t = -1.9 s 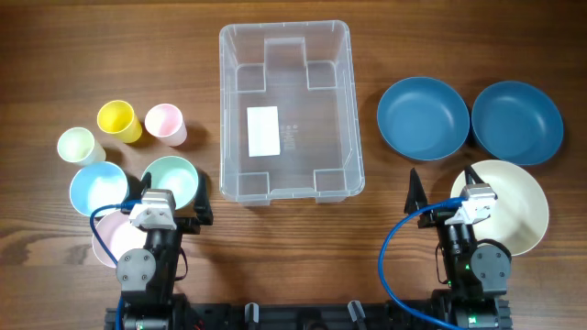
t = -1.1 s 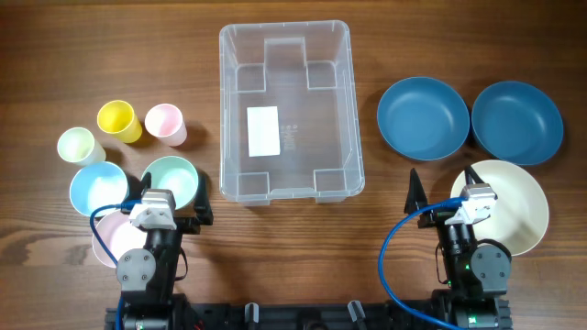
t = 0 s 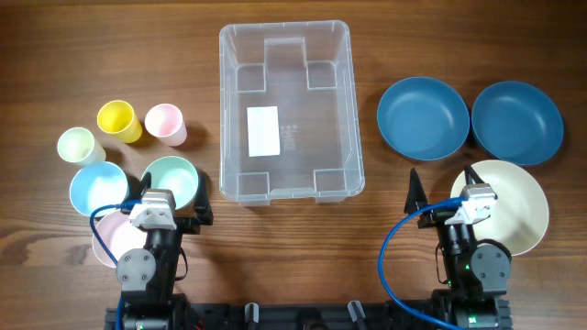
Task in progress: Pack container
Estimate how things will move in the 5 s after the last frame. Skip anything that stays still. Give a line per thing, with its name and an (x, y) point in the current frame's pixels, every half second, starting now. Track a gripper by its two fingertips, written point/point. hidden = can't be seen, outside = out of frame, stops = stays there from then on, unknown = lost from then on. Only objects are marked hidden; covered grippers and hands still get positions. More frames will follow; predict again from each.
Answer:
dark blue bowl: (423, 118) (423, 118) (423, 118) (423, 118) (421, 118) (414, 117) (406, 116) (401, 104) (409, 44) (327, 72) (282, 95)
robot's left gripper: (151, 174)/(201, 176) (152, 174)/(200, 175) (147, 165)/(194, 159) (158, 159)/(204, 150) (167, 165)/(210, 152) (167, 162)/(209, 149) (167, 162)/(209, 149) (167, 162)/(209, 149) (167, 162)/(209, 149) (159, 163)/(203, 148) (111, 133)/(164, 115)
robot's right gripper: (415, 169)/(465, 166) (414, 169)/(461, 168) (421, 146)/(466, 155) (410, 132)/(450, 150) (411, 143)/(433, 175) (415, 148)/(429, 176) (419, 160)/(419, 161) (423, 145)/(423, 145) (448, 61)/(448, 61) (329, 64)/(329, 64) (314, 73)/(322, 71)

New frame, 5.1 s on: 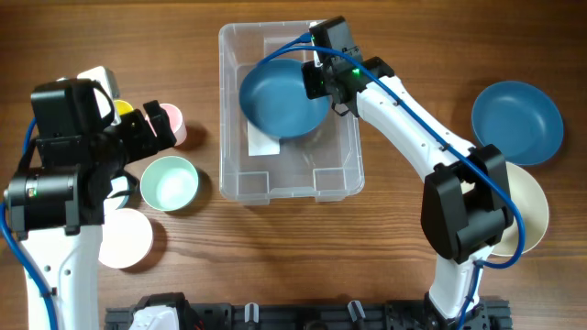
dark blue bowl: (517, 123) (517, 123) (517, 123) (517, 123) (523, 114) (426, 46) (300, 63) (279, 96) (281, 102) stops
robot's right gripper: (310, 75)/(328, 70) (470, 34)/(504, 55) (579, 127)/outside (543, 150)/(556, 170) (543, 152)/(544, 153) (490, 63)/(491, 64) (331, 63)/(331, 63) (318, 81)/(335, 83) (515, 106)/(545, 150) (455, 168)/(477, 197) (451, 179)/(460, 190)

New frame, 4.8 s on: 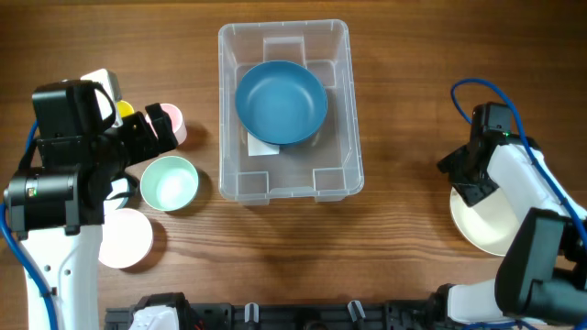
large cream bowl: (500, 207) (495, 209) (498, 206) (486, 92) (345, 69) (285, 85) (283, 102) stops
robot's right gripper: (449, 173)/(466, 195) (456, 178)/(459, 182) (461, 171)/(463, 173) (432, 67)/(432, 67) (285, 76)/(286, 76) (260, 112)/(269, 97) (276, 146)/(276, 145) (290, 135)/(290, 135) (324, 118)/(324, 118) (319, 113)/(320, 113) (321, 122)/(321, 122)

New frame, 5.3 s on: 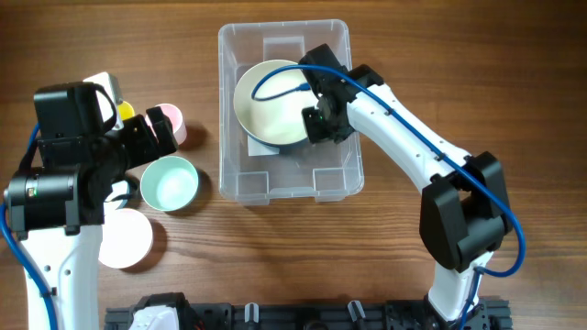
dark blue bowl: (283, 105) (282, 105) (282, 102) (281, 95) stops
dark blue bowl: (281, 105) (280, 105) (280, 101) (280, 94) (278, 89) stops
large cream bowl: (279, 102) (279, 102) (279, 99) (280, 91) (278, 86) stops
pale green cup: hidden hidden hidden hidden hidden hidden (81, 147) (81, 147) (81, 147) (87, 143) (144, 109)
robot's left gripper: (116, 140)/(168, 123) (116, 140)/(168, 123) (116, 140)/(168, 123) (116, 141)/(169, 123) (116, 141)/(169, 124) (101, 147)/(152, 123) (18, 188)/(43, 143) (44, 177)/(59, 148) (67, 160)/(87, 134) (80, 161)/(88, 152) (71, 154)/(71, 154)
robot's right gripper: (322, 133)/(323, 133) (289, 164)/(290, 164) (286, 148)/(286, 148) (295, 131)/(295, 131) (303, 102)/(331, 93) (448, 92)/(492, 105) (442, 93)/(481, 106) stops

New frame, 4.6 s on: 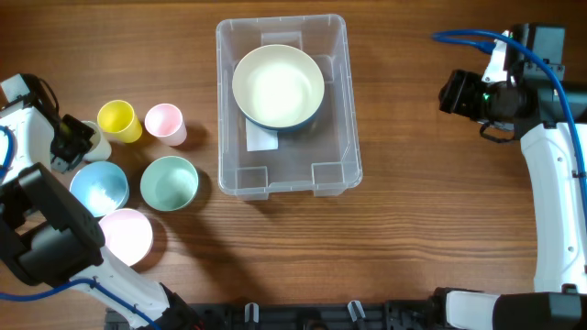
pale green cup: (89, 141) (163, 98) (234, 73) (291, 119) (325, 154) (330, 167) stops
yellow cup: (119, 121) hidden hidden hidden (119, 121) (119, 121) (119, 121) (119, 121) (120, 106) (120, 91) (177, 96)
robot's left gripper: (82, 157)/(84, 155) (51, 133)/(51, 132) (260, 80)/(261, 80) (309, 134)/(309, 134) (316, 166)/(316, 166) (301, 169)/(324, 166) (129, 96)/(169, 69) (80, 141)/(107, 113) (104, 127)/(110, 122) (112, 123)/(112, 123) (142, 60)/(142, 60)
robot's right gripper: (442, 95)/(480, 106) (443, 95)/(479, 106) (475, 105)/(513, 127) stops

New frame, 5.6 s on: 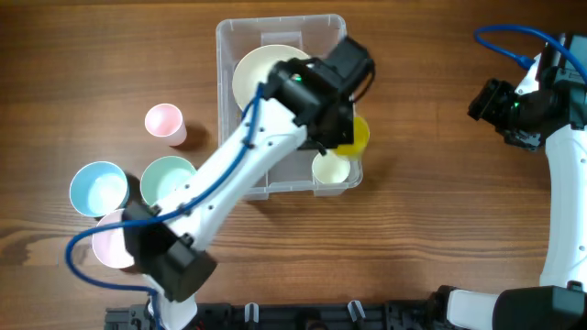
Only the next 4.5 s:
yellow cup: (348, 137) (339, 152) (332, 165) stops
pink cup: (166, 125) (166, 125) (166, 125) (166, 125) (166, 125) (170, 131) (257, 103) (309, 126) (332, 155) (332, 163)
robot's left gripper: (328, 137)/(328, 137) (316, 154)/(316, 154) (281, 145)/(313, 143) (134, 126)/(163, 105) (149, 146)/(169, 132) (161, 144)/(161, 144) (225, 93)/(226, 93) (321, 148)/(322, 148) (304, 155)/(323, 154) (180, 127)/(208, 111)

